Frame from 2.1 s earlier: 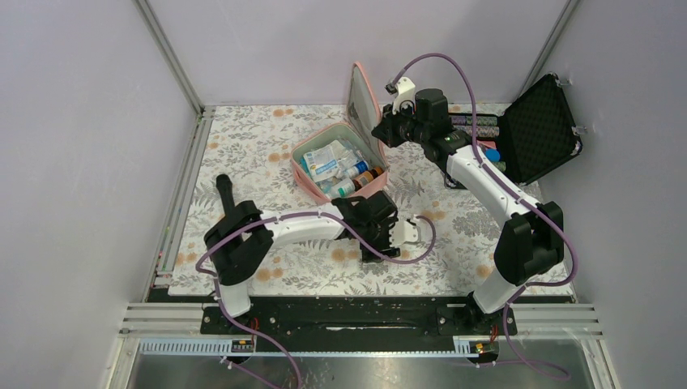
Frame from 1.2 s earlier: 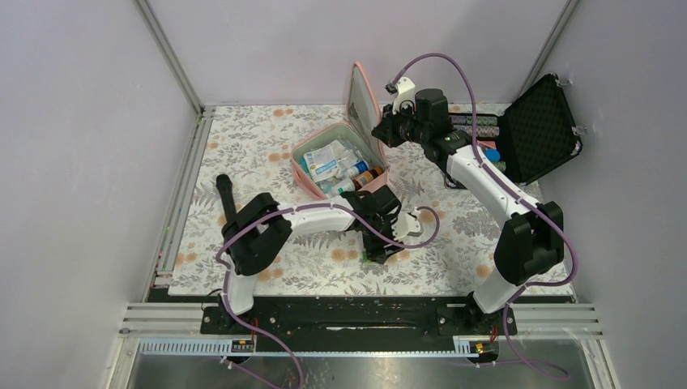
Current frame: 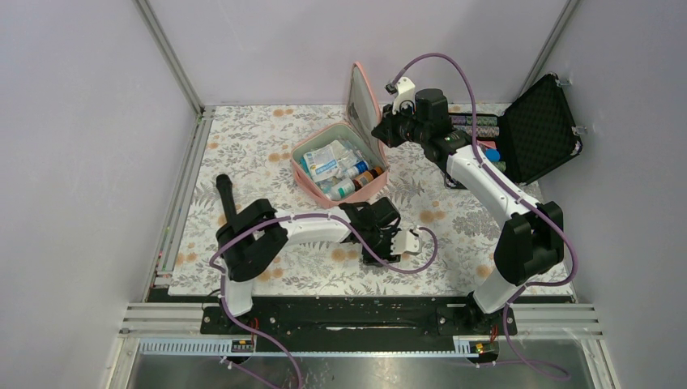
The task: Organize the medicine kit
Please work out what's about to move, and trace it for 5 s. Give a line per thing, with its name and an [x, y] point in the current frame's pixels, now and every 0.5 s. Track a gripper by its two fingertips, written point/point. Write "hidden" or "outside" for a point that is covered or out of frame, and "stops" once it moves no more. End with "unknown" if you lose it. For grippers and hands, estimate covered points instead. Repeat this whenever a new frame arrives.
small green packet: hidden hidden hidden [343, 99] [353, 89] [360, 100] [362, 107] [362, 107] [361, 106] hidden hidden
robot's left gripper: [383, 254]/[382, 266] [382, 240]/[382, 250] [347, 122]/[354, 128] [337, 84]/[342, 83] [351, 77]/[354, 74] [356, 90]/[358, 87] [360, 98]/[362, 94] [361, 107]/[366, 100] [360, 114]/[368, 105] [354, 121]/[366, 113] [334, 101]/[348, 95]

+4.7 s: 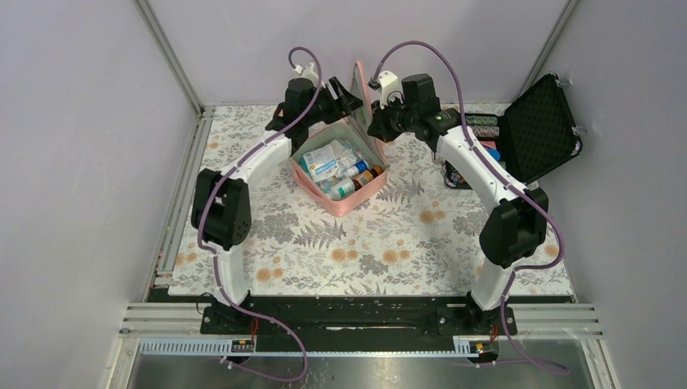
pink medicine kit case: [343, 155] [342, 157] [337, 164] [336, 167] [335, 167] [336, 179] [335, 179] [333, 177] [342, 176] stops
robot's left gripper: [349, 109]/[362, 102] [296, 117]/[310, 112] [268, 168]/[283, 155] [269, 136]/[283, 128] [299, 133]/[306, 129] [291, 167]/[300, 165] [264, 190]/[280, 180] [299, 199]/[309, 187] [316, 201]/[325, 190] [264, 211]/[279, 198] [275, 171]/[294, 167]
robot's right gripper: [369, 132]/[370, 132] [363, 138]/[368, 134] [353, 179]/[367, 164] [367, 186]/[387, 178] [372, 189]/[388, 184] [361, 188]/[376, 185] [367, 188]/[385, 183] [366, 191]/[383, 187] [371, 187]/[388, 180] [383, 163]/[401, 160] [367, 195]/[380, 196]

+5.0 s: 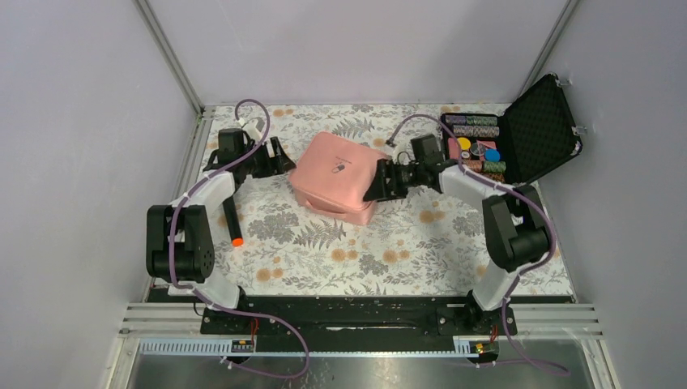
pink medicine kit case: [339, 178] [339, 179] [340, 179] [340, 177] [340, 168] [345, 161] [345, 158] [339, 160] [332, 162] stops
robot's left gripper: [277, 168]/[295, 165] [303, 154]/[318, 180] [320, 167]/[315, 197] [348, 190]/[337, 214] [350, 167]/[347, 179] [354, 153]/[354, 154] [355, 151]/[355, 152] [348, 142]/[349, 143] [346, 145]/[346, 147] [346, 139]/[347, 140] [341, 153]/[342, 155]
robot's right gripper: [363, 198]/[376, 199] [376, 168]/[387, 162] [377, 167]/[390, 162] [377, 163]/[390, 160] [377, 164]/[390, 162] [394, 165]/[409, 153] [384, 168]/[392, 155] [387, 157]/[393, 144] [374, 144]/[376, 140] [373, 140]/[373, 140] [356, 185]/[370, 173]

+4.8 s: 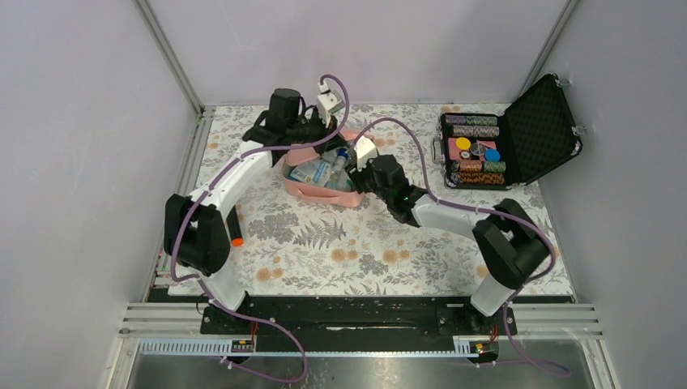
robot's left gripper: [345, 140]/[346, 141] [316, 159]/[331, 183] [258, 173]/[279, 164] [284, 191]/[295, 177] [280, 162]/[290, 153] [265, 152]/[283, 150] [280, 160]/[294, 156] [283, 162]/[295, 158] [284, 165]/[296, 163] [287, 165]/[298, 163] [303, 175]/[312, 173]
robot's right gripper: [352, 172]/[365, 163] [368, 175]/[381, 168] [362, 141]/[376, 140] [355, 132]/[367, 134] [368, 162]/[379, 163] [385, 167]/[394, 157] [383, 174]/[385, 161] [376, 173]/[376, 170] [381, 171]/[381, 171] [388, 171]/[388, 171] [394, 168]/[394, 168]

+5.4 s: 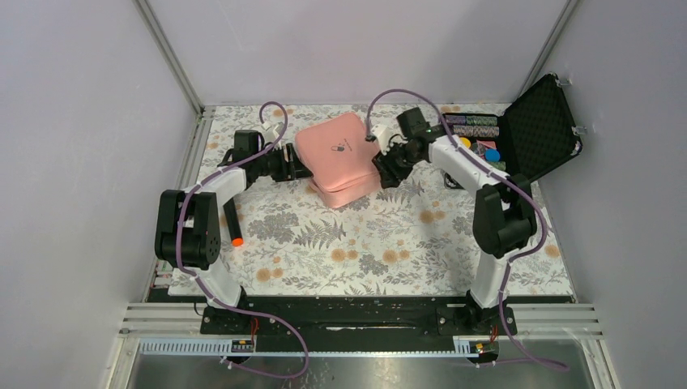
robot's left gripper: [304, 175]/[313, 174] [306, 175]/[315, 174] [305, 173]/[314, 173] [304, 172]/[313, 172] [305, 171]/[313, 171] [305, 170]/[313, 171] [305, 172]/[313, 172] [305, 173]/[313, 173] [304, 177]/[314, 182] [316, 179]/[321, 196] [330, 177]/[328, 194]
robot's right gripper: [383, 186]/[390, 177] [393, 177]/[398, 164] [385, 174]/[387, 161] [384, 170]/[385, 168] [389, 166]/[390, 164] [393, 172]/[399, 159] [382, 174]/[384, 158] [382, 168]/[383, 167] [395, 169]/[395, 168] [401, 163]/[401, 162] [402, 160]/[402, 160]

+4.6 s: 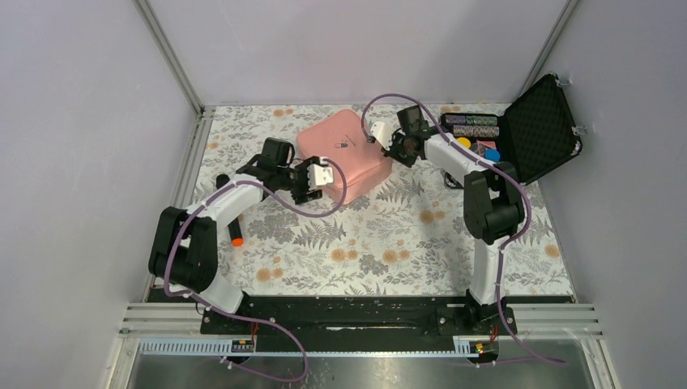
robot's left gripper: [320, 178]/[321, 197] [331, 174]/[328, 190] [321, 161]/[320, 180] [346, 152]/[341, 170] [342, 161]/[335, 180] [348, 174]/[348, 176] [347, 173]/[348, 177] [357, 178]/[359, 182] [357, 175]/[362, 191] [346, 172]/[343, 186] [345, 166]/[345, 169]
robot's right gripper: [401, 160]/[401, 160] [404, 160]/[404, 160] [400, 153]/[400, 153] [398, 149]/[398, 149] [397, 148]/[397, 148] [396, 144]/[396, 143] [396, 151]/[396, 151] [380, 168]/[380, 168] [377, 181]/[377, 181] [380, 166]/[380, 166] [380, 169]/[380, 169]

